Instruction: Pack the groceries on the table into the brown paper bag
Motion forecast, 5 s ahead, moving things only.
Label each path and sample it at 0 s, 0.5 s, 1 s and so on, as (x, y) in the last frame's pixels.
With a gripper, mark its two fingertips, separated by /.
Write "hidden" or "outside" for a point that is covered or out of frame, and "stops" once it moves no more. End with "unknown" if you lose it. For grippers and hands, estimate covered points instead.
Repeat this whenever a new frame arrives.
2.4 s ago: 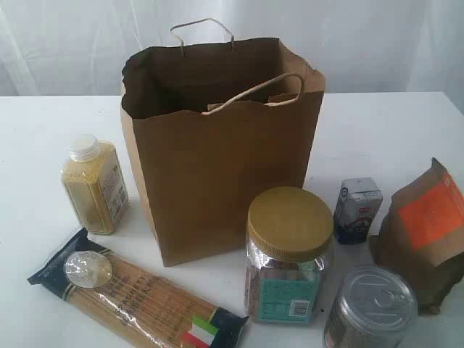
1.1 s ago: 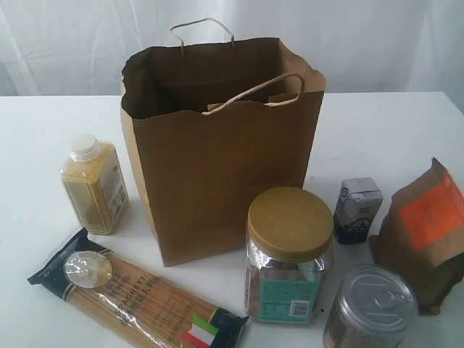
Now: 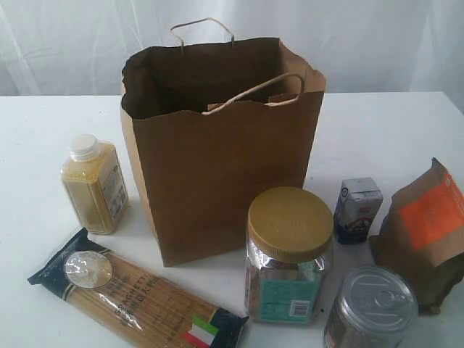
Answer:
yellow grain bottle with white cap: (95, 186) (95, 186) (95, 186) (95, 186) (95, 186) (95, 186) (95, 186) (89, 187) (74, 180) (83, 118) (92, 55)
spaghetti packet: (138, 299) (138, 299) (138, 299) (138, 299) (138, 299) (138, 299) (138, 299) (136, 300) (128, 306) stops
robot's left gripper: outside outside outside outside/(30, 124) (5, 130)/(80, 130) (46, 147)/(113, 147) (58, 162)/(119, 165) (71, 169)/(110, 171) (36, 164)/(81, 167) outside outside

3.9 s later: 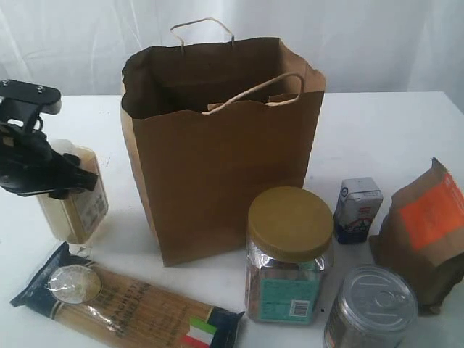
yellow grain bottle with white cap: (72, 192) (82, 130) (91, 68) (110, 24) (167, 54) (189, 83) hidden hidden hidden hidden hidden
robot's left gripper: (50, 175)/(92, 178) outside/(13, 68) outside outside (151, 21)/(195, 19) (175, 82)/(214, 88) (178, 77)/(224, 81) (176, 71)/(222, 73) outside outside (6, 125)/(8, 126)

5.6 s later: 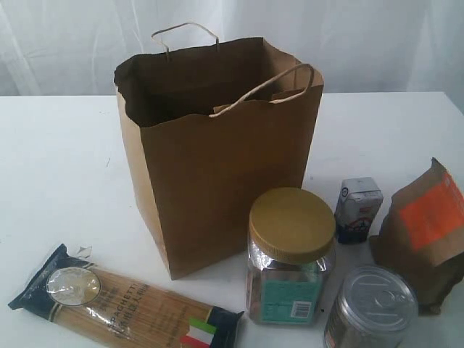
robot's left gripper: outside outside outside outside (0, 297)/(3, 299) outside outside stops
robot's right gripper: outside outside outside outside outside outside outside outside outside outside (415, 215)/outside

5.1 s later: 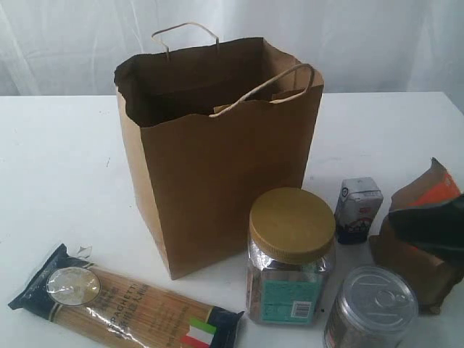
clear jar with gold lid: (290, 257) (290, 257) (290, 257) (286, 256) (285, 259) (286, 265) (287, 257) (116, 144) (165, 69) (206, 12) (214, 29)
robot's right gripper: (393, 224)/outside (306, 235)/(366, 189) (285, 230)/(351, 189) (256, 245)/(323, 210) (244, 245)/(309, 213) (254, 255)/(316, 222) (266, 252)/(332, 208) (64, 152)/(166, 48) outside outside outside

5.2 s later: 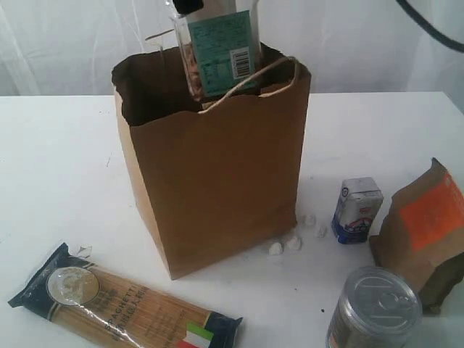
clear jar with gold lid: (218, 36) (220, 65) (218, 81) (220, 92) (235, 98) (265, 109) (283, 116) stops
brown paper bag with handles: (212, 155) (218, 154) (219, 154) (221, 154) (230, 153) (240, 156) (247, 157) stops
robot's right gripper: outside (177, 42)/(246, 12) (170, 66)/(238, 39) (175, 74)/(245, 50) (188, 75)/(259, 47) (217, 74)/(283, 17) (192, 81)/(253, 15) (239, 58)/(315, 4) (413, 11)/outside (385, 85)/(446, 72) (348, 95)/(395, 85)

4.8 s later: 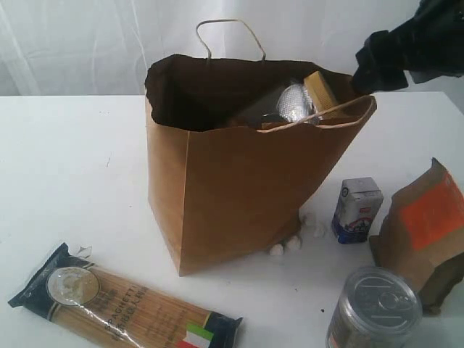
clear jar with gold lid: (283, 116) (283, 116) (283, 116) (285, 118) (283, 117) (283, 117) (272, 130) (260, 143) hidden hidden hidden
robot's right gripper: (355, 89)/(409, 77) (341, 99)/(385, 89) (348, 100)/(364, 97) (355, 75)/(355, 75) (352, 63)/(389, 55) (344, 93)/(375, 86) (344, 104)/(358, 101) (335, 89)/(335, 89) (332, 78)/(332, 78) (333, 83)/(334, 83) (319, 89)/(348, 76)

